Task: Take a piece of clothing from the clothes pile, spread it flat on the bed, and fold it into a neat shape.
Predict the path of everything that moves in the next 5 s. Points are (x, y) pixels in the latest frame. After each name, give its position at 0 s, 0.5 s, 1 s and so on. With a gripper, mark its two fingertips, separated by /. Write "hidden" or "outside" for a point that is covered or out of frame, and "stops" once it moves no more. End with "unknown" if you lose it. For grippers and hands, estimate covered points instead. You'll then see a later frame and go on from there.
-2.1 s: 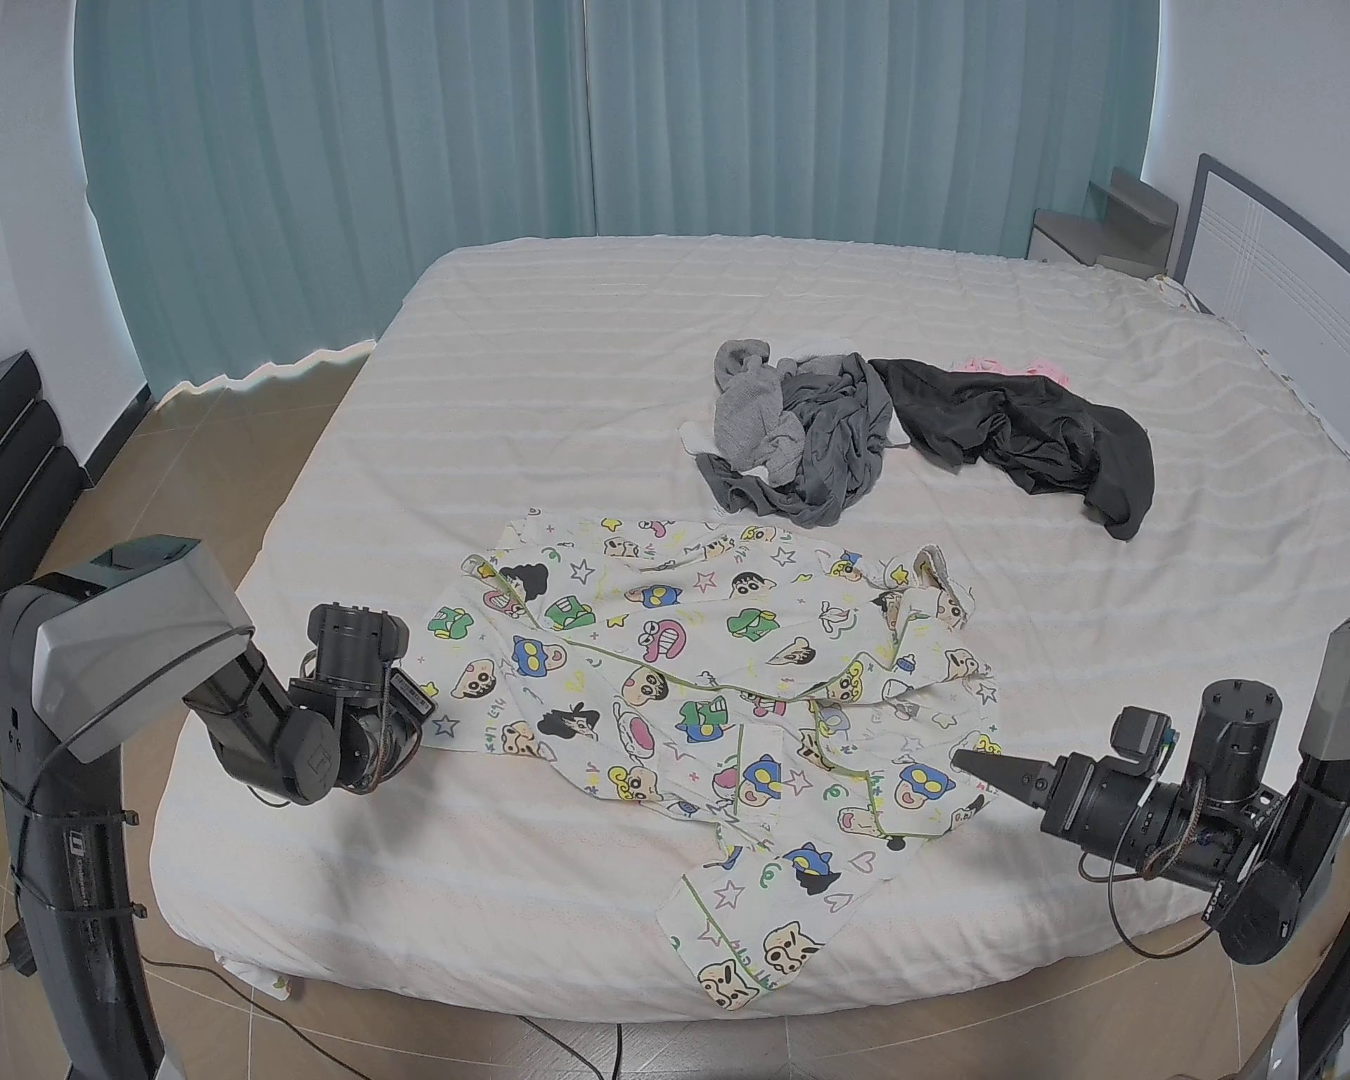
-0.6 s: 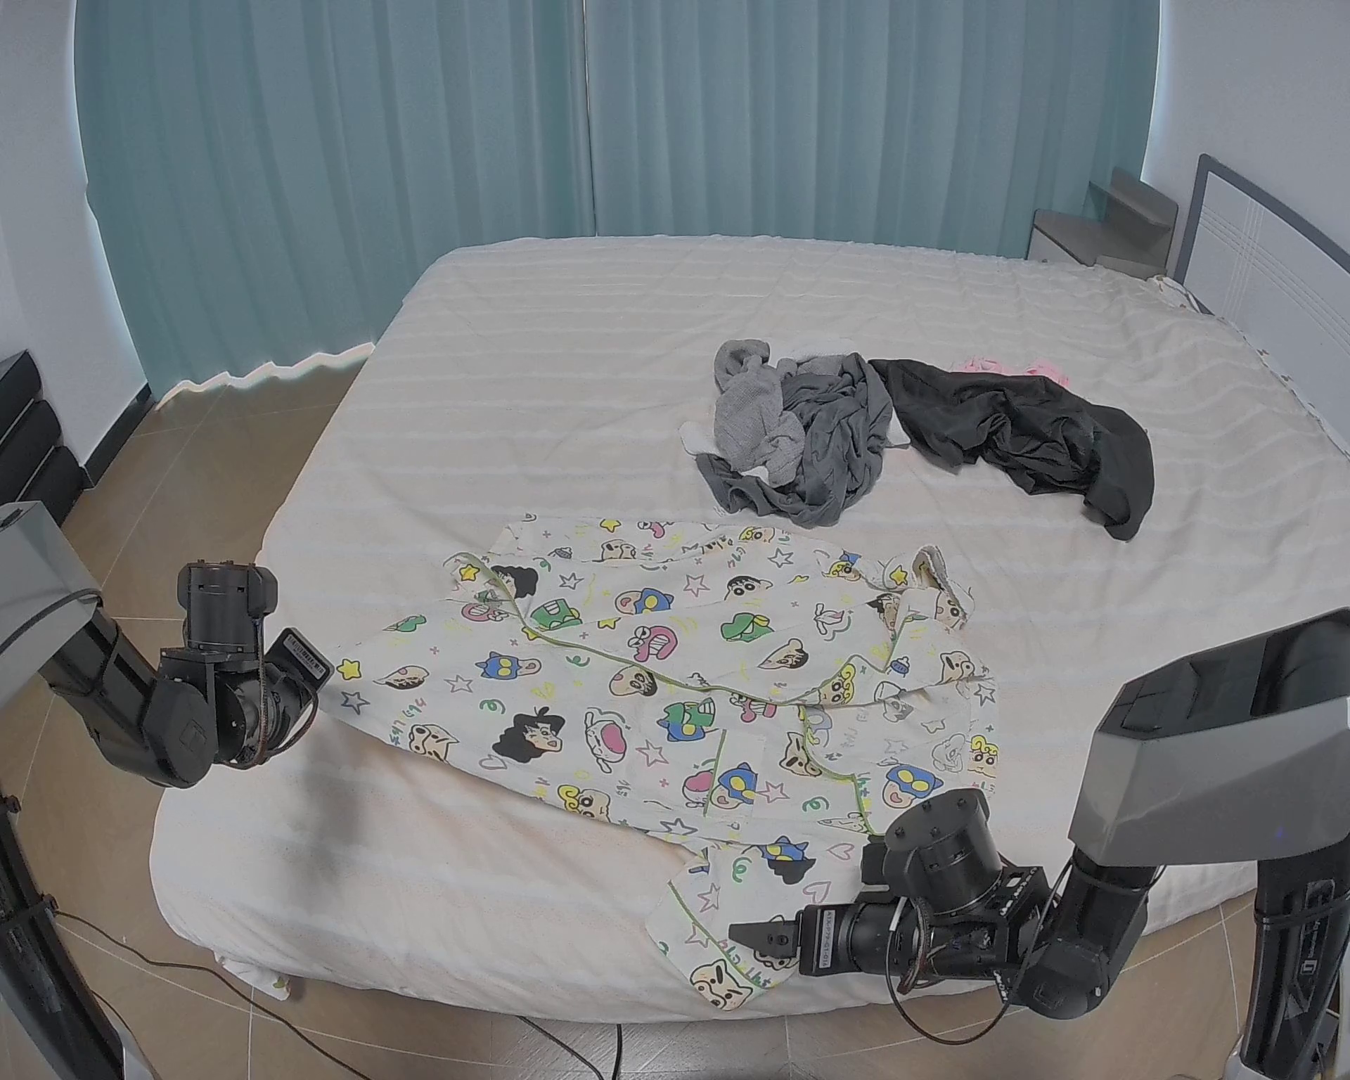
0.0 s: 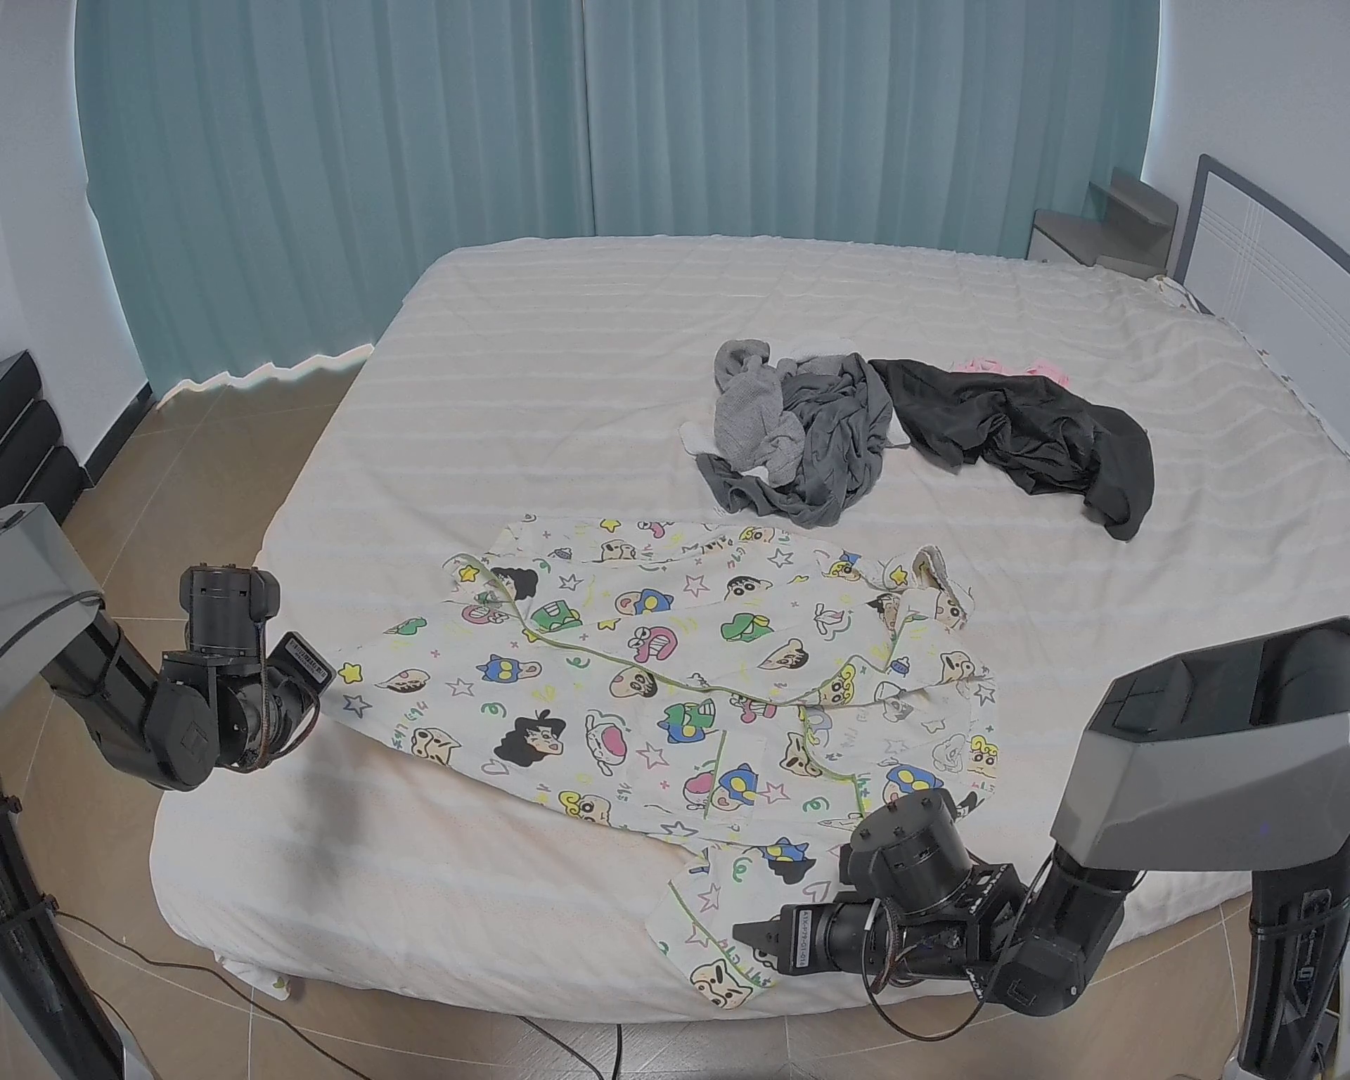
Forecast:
white cartoon-print pajama shirt: (709, 696) (705, 700) (695, 729) (688, 760) (688, 771) (688, 774) (688, 815) (683, 854) (687, 853) (702, 848) (747, 855)
robot's left gripper: (304, 692)/(306, 689) (303, 718)/(306, 715) (296, 780)/(299, 777) (295, 852)/(297, 849) (287, 898)/(324, 868) (264, 842)/(325, 778) (265, 803)/(316, 728) (275, 815)/(321, 735) (280, 817)/(327, 737) (282, 821)/(329, 742) (308, 763)/(359, 686)
robot's right gripper: (737, 927)/(799, 923) (805, 943)/(809, 943) (857, 975)/(862, 975) (888, 1009)/(892, 1008) (891, 1015)/(922, 1007) (878, 916)/(961, 903) (908, 855)/(984, 843) (913, 856)/(988, 843) (911, 862)/(986, 848) stops

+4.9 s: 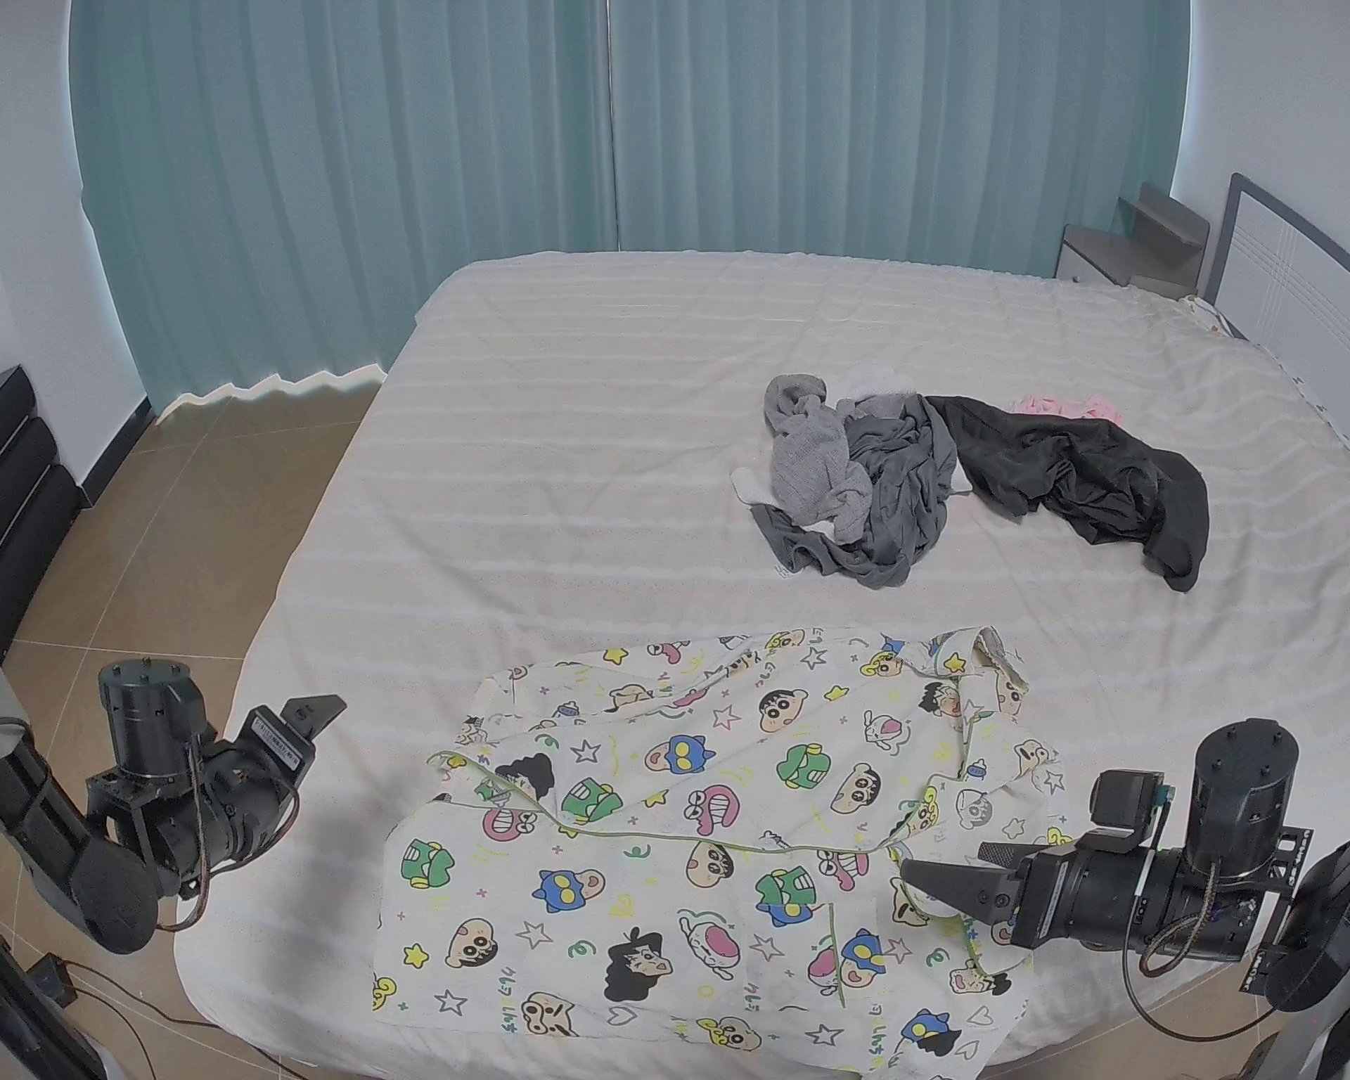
white cartoon-print pajama shirt: (747, 854) (747, 856) (747, 852) (745, 848) (742, 842) (740, 837) (740, 837) (740, 837) (740, 837) (734, 831) (725, 822)
robot's left gripper: (293, 788)/(340, 708) (375, 701)/(449, 653) (468, 694)/(542, 655) (522, 694)/(576, 666) (497, 632)/(500, 630) (477, 568)/(480, 566) (466, 602)/(510, 573) (485, 644)/(556, 601) (527, 646)/(554, 631) (510, 595)/(513, 593) (504, 533)/(506, 531)
robot's right gripper: (907, 867)/(982, 852) (905, 875)/(981, 858) (900, 889)/(977, 869) (896, 894)/(974, 874) (897, 897)/(975, 877) (895, 900)/(974, 880) (894, 903)/(973, 882) (892, 908)/(971, 887) (888, 912)/(969, 892) stops

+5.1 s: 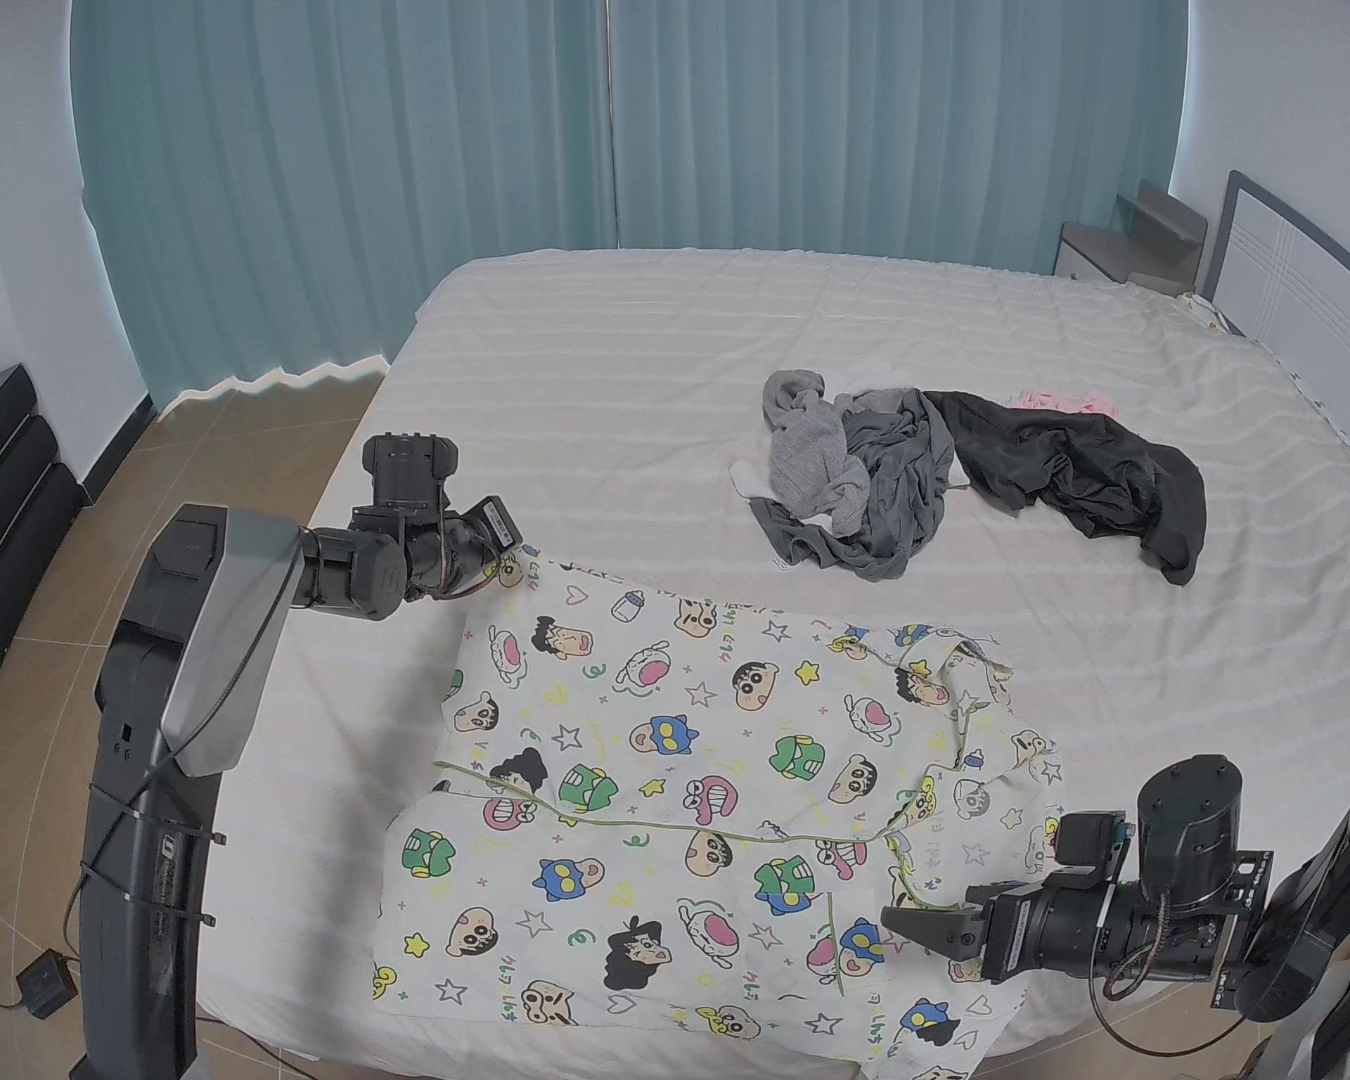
white cartoon-print pajama shirt: (723, 821) (727, 831) (728, 831) (728, 831) (728, 831) (728, 831) (728, 831) (728, 831) (728, 856) (728, 865) (728, 872)
robot's left gripper: (503, 544)/(506, 542) (480, 656)/(518, 627) (441, 591)/(491, 525) (395, 379)/(441, 294) (334, 449)/(387, 363) (286, 673)/(332, 606) (264, 830)/(298, 787) stops
robot's right gripper: (887, 913)/(969, 894) (892, 901)/(976, 883) (922, 842)/(1001, 837) (955, 712)/(1026, 739) (915, 665)/(989, 707) (850, 627)/(927, 677) (825, 636)/(903, 679) (838, 641)/(919, 688) (841, 671)/(924, 715) (844, 696)/(929, 739) (840, 706)/(925, 747)

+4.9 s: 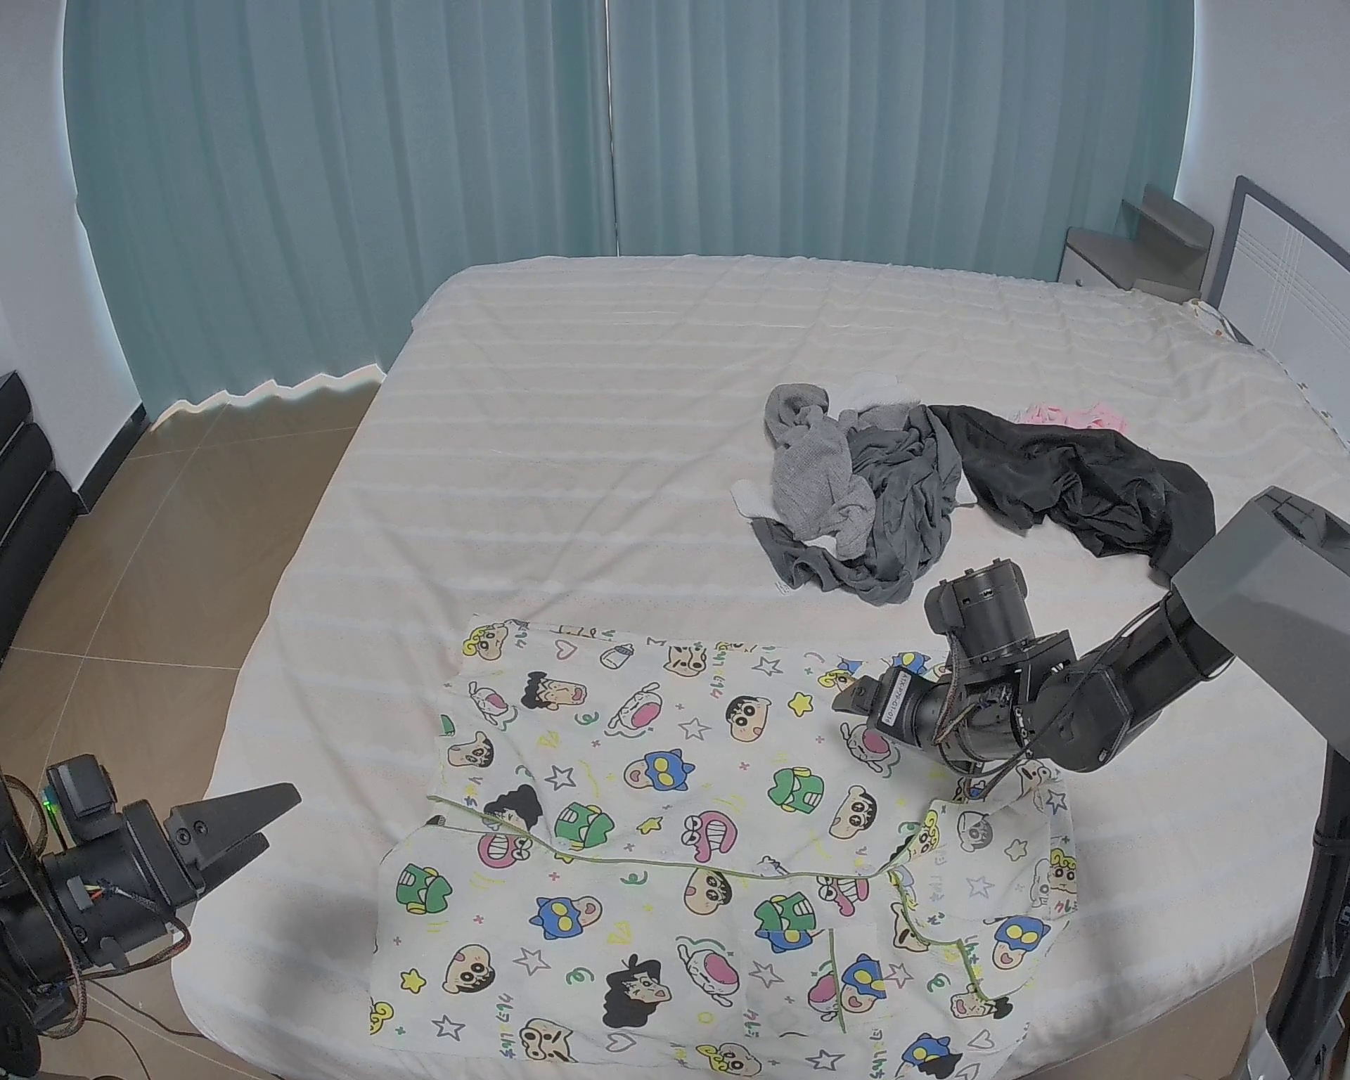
white cartoon-print pajama shirt: (728, 865) (728, 899) stops
robot's left gripper: (263, 838)/(291, 793) (263, 840)/(291, 795) (263, 844)/(292, 800) (264, 848)/(293, 804) (264, 849)/(293, 805) (265, 851)/(294, 807) (266, 853)/(295, 810) (269, 858)/(298, 815) (277, 870)/(307, 831) stops
robot's right gripper: (840, 705)/(925, 747) (839, 706)/(924, 747) (846, 717)/(931, 757) (855, 742)/(939, 779) (850, 661)/(930, 702) (862, 550)/(934, 600) (881, 591)/(952, 639) (966, 686)/(1034, 721) (984, 735)/(1043, 752) (982, 744)/(1025, 759) (988, 758)/(1010, 770)

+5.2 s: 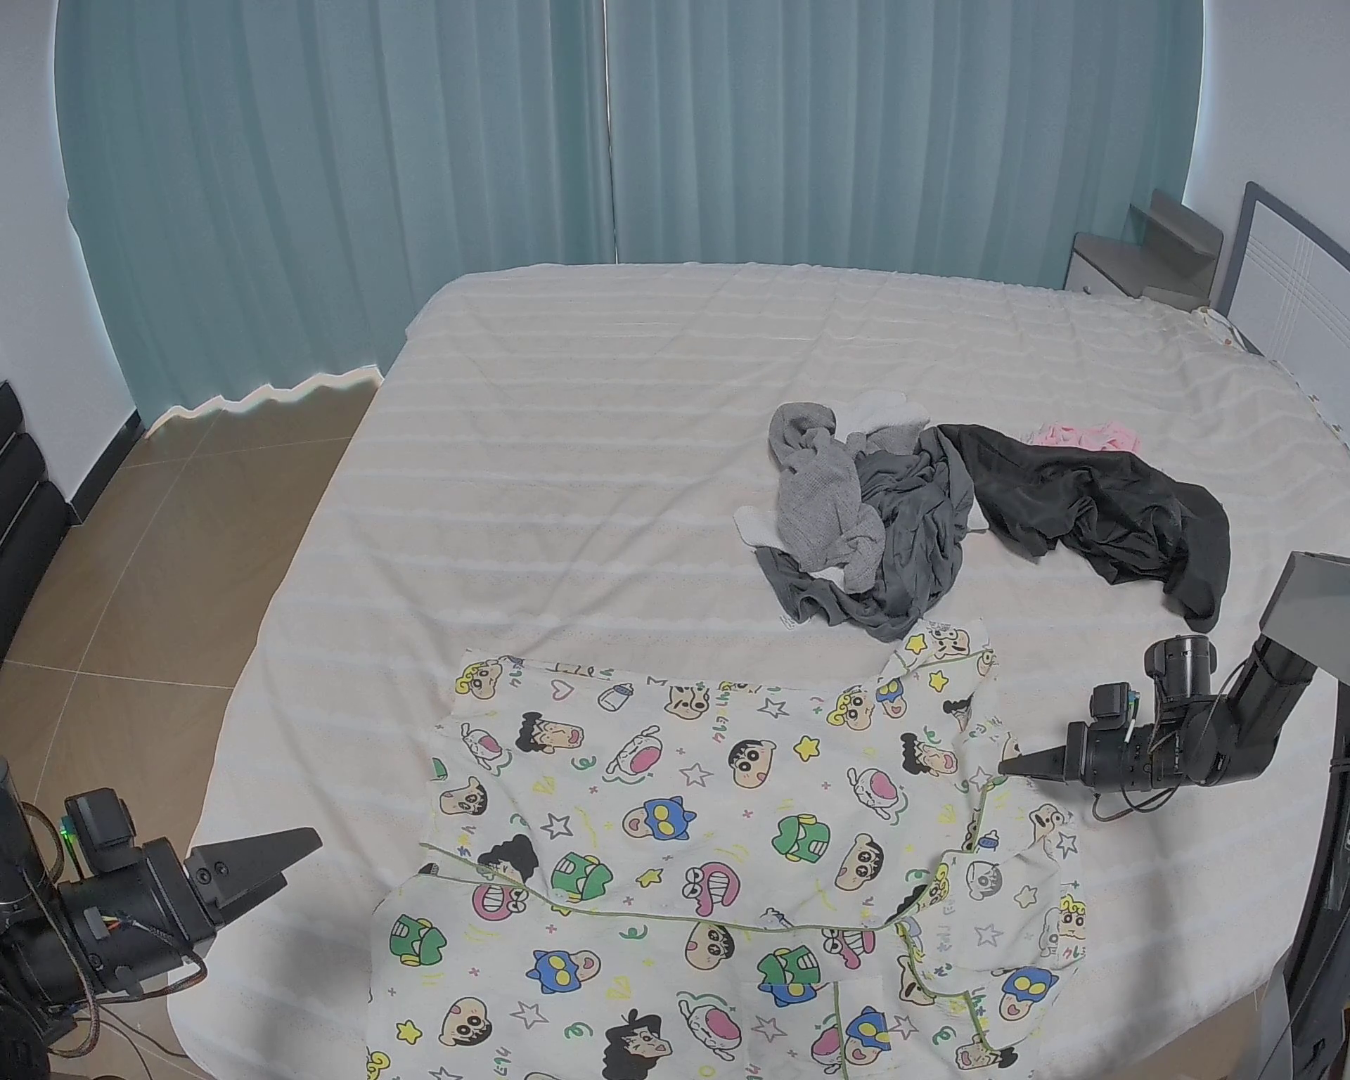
white cartoon-print pajama shirt: (732, 901) (736, 898) (738, 897) (738, 890) (738, 875) (736, 797) (736, 776) (736, 755) stops
robot's left gripper: (281, 877)/(312, 838) (281, 876)/(312, 837) (281, 876)/(312, 837) (281, 877)/(313, 838) (281, 876)/(312, 837) (282, 877)/(313, 838) (295, 893)/(335, 853) (343, 927)/(421, 886) (379, 906)/(460, 865) (397, 898)/(462, 863) (404, 881)/(407, 879)
robot's right gripper: (1001, 766)/(1003, 768) (1038, 759)/(1039, 760) (1057, 769)/(1059, 770) (1050, 761)/(1077, 781) (1070, 800)/(1099, 809) (1058, 858)/(1097, 858) (1007, 930)/(1057, 912) (988, 951)/(1041, 929) (989, 950)/(1043, 929) (988, 955)/(1041, 933) (978, 969)/(1032, 946)

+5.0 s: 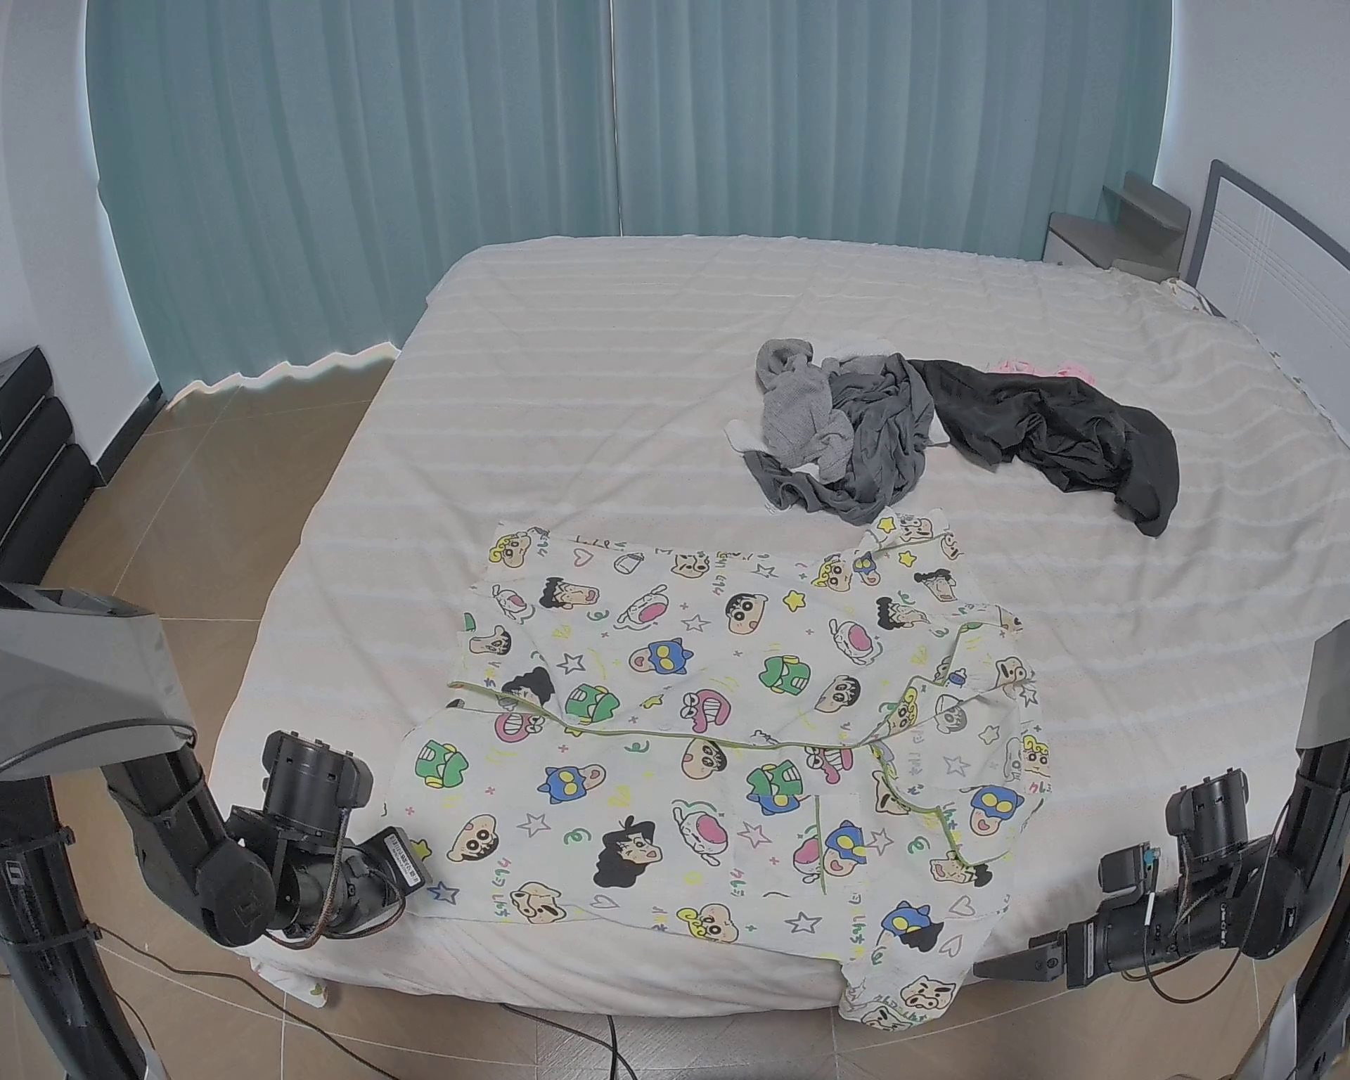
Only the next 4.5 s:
white cartoon-print pajama shirt: (736, 745) (732, 741) (729, 737) (726, 736) (726, 744) (726, 752) (724, 767) (721, 788) (726, 779) (734, 755)
robot's left gripper: (404, 881)/(407, 879) (388, 863)/(391, 861) (373, 828)/(377, 825) (355, 818)/(358, 815) (357, 828)/(360, 825) (369, 878)/(373, 876) (372, 923)/(376, 921) (378, 973)/(382, 971) (382, 927)/(386, 925) (409, 775)/(412, 772)
robot's right gripper: (978, 969)/(1032, 946) (942, 982)/(1006, 949) (903, 981)/(971, 940) (876, 982)/(949, 939) (894, 966)/(900, 963) (929, 993)/(933, 991) (951, 1006)/(955, 1004) (969, 1023)/(973, 1021) (972, 961)/(976, 959) (987, 865)/(990, 865)

